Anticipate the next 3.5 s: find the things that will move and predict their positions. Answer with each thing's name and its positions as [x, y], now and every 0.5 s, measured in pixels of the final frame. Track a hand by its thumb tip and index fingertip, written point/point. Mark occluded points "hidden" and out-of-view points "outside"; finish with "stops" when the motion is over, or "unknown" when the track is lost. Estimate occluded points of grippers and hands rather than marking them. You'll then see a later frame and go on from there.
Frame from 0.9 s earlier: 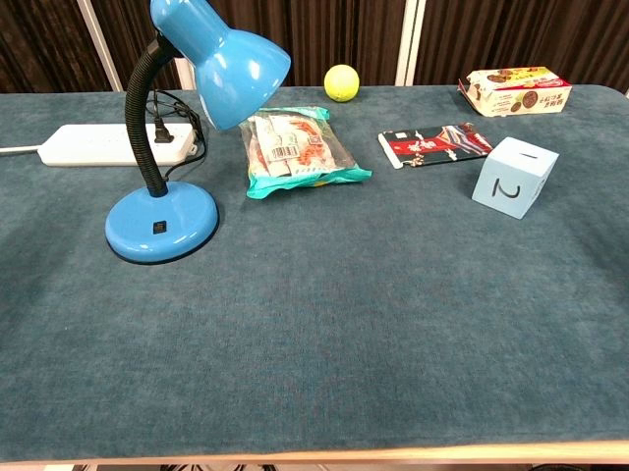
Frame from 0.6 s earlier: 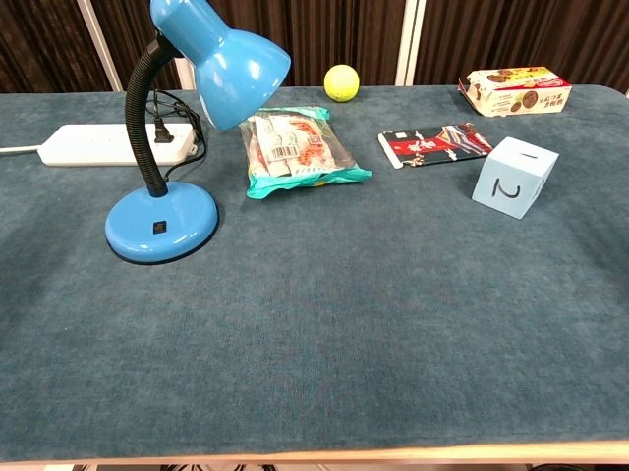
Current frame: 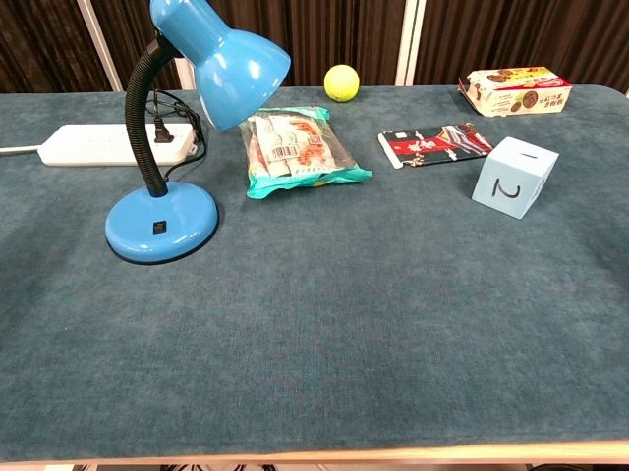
left robot hand: outside outside [76, 249]/[126, 192] [106, 268]/[153, 217] [117, 277]/[162, 226] [119, 282]/[163, 222] [125, 271]/[166, 196] outside

